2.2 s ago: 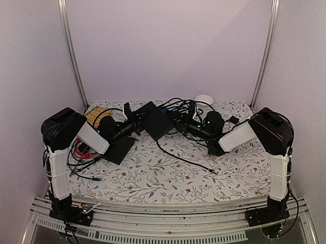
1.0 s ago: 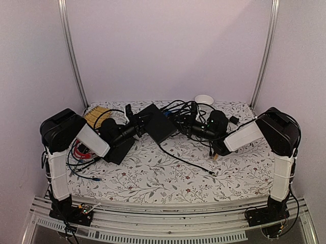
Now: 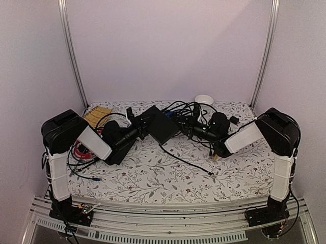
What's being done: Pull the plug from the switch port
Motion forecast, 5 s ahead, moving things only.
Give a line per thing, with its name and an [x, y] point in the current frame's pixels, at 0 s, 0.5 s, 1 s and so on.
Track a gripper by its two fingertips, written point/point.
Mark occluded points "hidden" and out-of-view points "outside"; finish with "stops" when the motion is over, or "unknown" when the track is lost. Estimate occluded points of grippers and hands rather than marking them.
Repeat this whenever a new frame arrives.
black network switch: [158, 125] [160, 129] [160, 132] [160, 131] [159, 130] [159, 125] [158, 119] [151, 124] [148, 124] [146, 123] [148, 120]
black cable with clear plug: [175, 156] [176, 160] [177, 161] [176, 161] [176, 160] [180, 156] [186, 149] [188, 146] [196, 145] [208, 146] [207, 146]
black ethernet cable: [200, 117] [203, 122] [204, 125] [203, 124] [203, 123] [200, 118] [196, 111] [191, 117] [191, 116] [191, 115] [193, 113]
black ethernet cable: [206, 106] [208, 112] [209, 114] [208, 112] [208, 111] [207, 104] [205, 94] [203, 93] [201, 92] [199, 94] [199, 95]
blue ethernet plug: [169, 114] [170, 119] [171, 122] [171, 121] [171, 118] [169, 113] [166, 107] [160, 112] [157, 112] [156, 111] [158, 108]
robot's left gripper: [154, 118]/[154, 115] [156, 122]/[156, 119] [156, 125]/[156, 123] [156, 125]/[155, 122] [156, 122]/[155, 119] [155, 119]/[154, 116] [153, 112]/[152, 109] [146, 117]/[146, 114] [143, 118]/[142, 115] [141, 117]/[140, 114] [140, 113]/[139, 110]
robot's right gripper: [175, 118]/[175, 119] [177, 124]/[177, 126] [178, 125]/[178, 127] [177, 125]/[177, 126] [177, 122]/[177, 123] [185, 116]/[185, 117] [194, 112]/[195, 113] [201, 111]/[202, 112] [220, 109]/[221, 110] [217, 118]/[218, 120] [215, 123]/[218, 131]

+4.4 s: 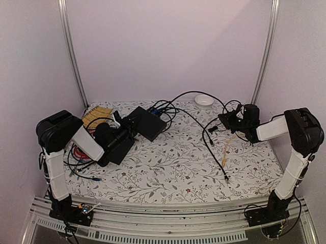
black network switch: [146, 124] [148, 121] [149, 118] [153, 120] [154, 122] stops
black ethernet cable: [191, 116] [193, 114] [195, 111] [200, 114] [202, 116] stops
black ethernet cable: [199, 94] [199, 94] [199, 95] [201, 101] [204, 103] stops
blue ethernet plug: [155, 112] [157, 109] [159, 106] [164, 110] [166, 111] stops
robot's left gripper: [141, 118]/[141, 115] [139, 114]/[138, 111] [143, 109]/[142, 106] [151, 113]/[151, 110] [154, 115]/[153, 112] stops
robot's right gripper: [219, 116]/[220, 117] [214, 123]/[217, 130] [220, 111]/[222, 118] [196, 105]/[200, 111] [178, 116]/[181, 122] [171, 115]/[174, 120] [169, 114]/[172, 119] stops

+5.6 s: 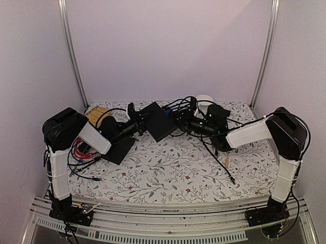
black network switch: [156, 122] [157, 122] [157, 122] [157, 122] [159, 126] [160, 126] [157, 123] [152, 121] [148, 122] [146, 119] [144, 110]
black ethernet cable: [203, 117] [203, 117] [204, 117] [204, 117] [206, 119] [207, 119] [212, 116] [217, 115] [218, 117] [220, 118] [224, 119]
black ethernet cable: [205, 103] [205, 103] [206, 102] [206, 102] [207, 103] [208, 103] [206, 99] [203, 94] [199, 96] [197, 100] [192, 91]
blue ethernet plug: [168, 111] [168, 111] [168, 111] [169, 111] [170, 114] [171, 114] [167, 111] [161, 109] [157, 110] [155, 107] [153, 98]
robot's left gripper: [155, 115]/[154, 112] [155, 115]/[154, 112] [155, 115]/[154, 112] [155, 115]/[154, 112] [155, 119]/[154, 116] [156, 118]/[155, 115] [154, 117]/[154, 114] [148, 114]/[147, 111] [144, 117]/[143, 114] [141, 113]/[140, 110] [137, 100]/[136, 97]
robot's right gripper: [169, 114]/[170, 117] [170, 114]/[171, 117] [170, 115]/[171, 117] [171, 115]/[171, 116] [174, 118]/[175, 119] [176, 118]/[177, 118] [187, 109]/[187, 110] [203, 101]/[203, 102] [217, 117]/[218, 118] [229, 132]/[230, 133] [236, 137]/[236, 137]

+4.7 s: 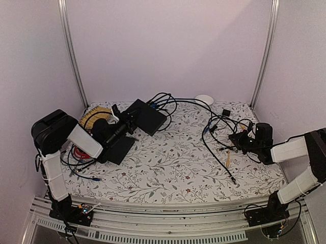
black network switch: [146, 117] [143, 105] [144, 104] [147, 110] [148, 116] [148, 117] [150, 119] [152, 121] stops
black ethernet cable: [222, 118] [226, 119] [229, 120] [233, 121] stops
black ethernet cable: [196, 101] [190, 84] [190, 82] [195, 91] [196, 98] [197, 98] [201, 102] [204, 105] [206, 106] stops
blue ethernet plug: [154, 106] [152, 92] [153, 91] [157, 99] [158, 104] [159, 106] [162, 108] [163, 110] stops
robot's left gripper: [140, 111]/[140, 108] [137, 93]/[135, 91] [142, 97]/[141, 94] [145, 104]/[144, 101] [145, 110]/[144, 107] [145, 110]/[144, 107] [149, 113]/[148, 110] [150, 113]/[149, 110] [152, 114]/[151, 111] stops
robot's right gripper: [230, 136]/[231, 137] [238, 135]/[238, 136] [233, 137]/[235, 142] [234, 134]/[237, 142] [232, 130]/[235, 138] [203, 111]/[208, 118] [175, 109]/[180, 115] [167, 109]/[172, 114] [164, 112]/[168, 117] [164, 112]/[166, 116] [164, 113]/[166, 115]

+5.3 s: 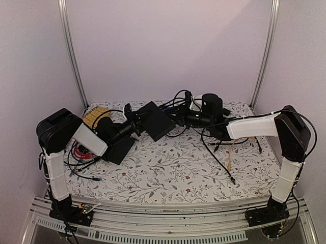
black network switch: [154, 121] [153, 120] [153, 119] [154, 120] [154, 123] [153, 123] [154, 122] [158, 126] stops
black ethernet cable: [207, 105] [207, 104] [206, 104] [207, 104] [216, 109] [235, 117] [245, 125] [245, 128] stops
blue ethernet plug: [166, 111] [165, 109] [165, 108] [165, 109] [164, 111] [163, 110] [165, 110] [171, 116] stops
robot's right gripper: [164, 113]/[165, 115] [163, 111]/[164, 113] [162, 110]/[163, 111] [164, 110]/[164, 111] [177, 108]/[178, 109] [192, 108]/[193, 109] [208, 114]/[208, 115] [208, 119]/[210, 126] [209, 118]/[211, 126] [186, 115]/[189, 122] [172, 114]/[176, 120]

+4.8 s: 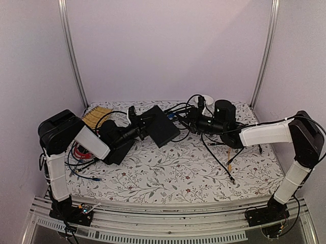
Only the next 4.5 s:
blue ethernet plug: [171, 116] [172, 116] [172, 116] [172, 116] [172, 115] [172, 115] [184, 110] [204, 104] [212, 129] [219, 153]
robot's left gripper: [157, 119]/[156, 116] [158, 119]/[157, 116] [158, 119]/[157, 116] [158, 119]/[157, 116] [157, 119]/[157, 116] [157, 118]/[156, 115] [154, 118]/[153, 115] [149, 117]/[148, 114] [150, 116]/[149, 113] [152, 117]/[151, 114]
robot's right gripper: [175, 114]/[179, 121] [169, 114]/[173, 120] [167, 114]/[170, 118] [167, 115]/[169, 118] [167, 115]/[167, 116] [170, 114]/[170, 115] [182, 109]/[182, 110] [203, 101]/[203, 101] [212, 125]/[213, 127] [217, 145]/[217, 154]

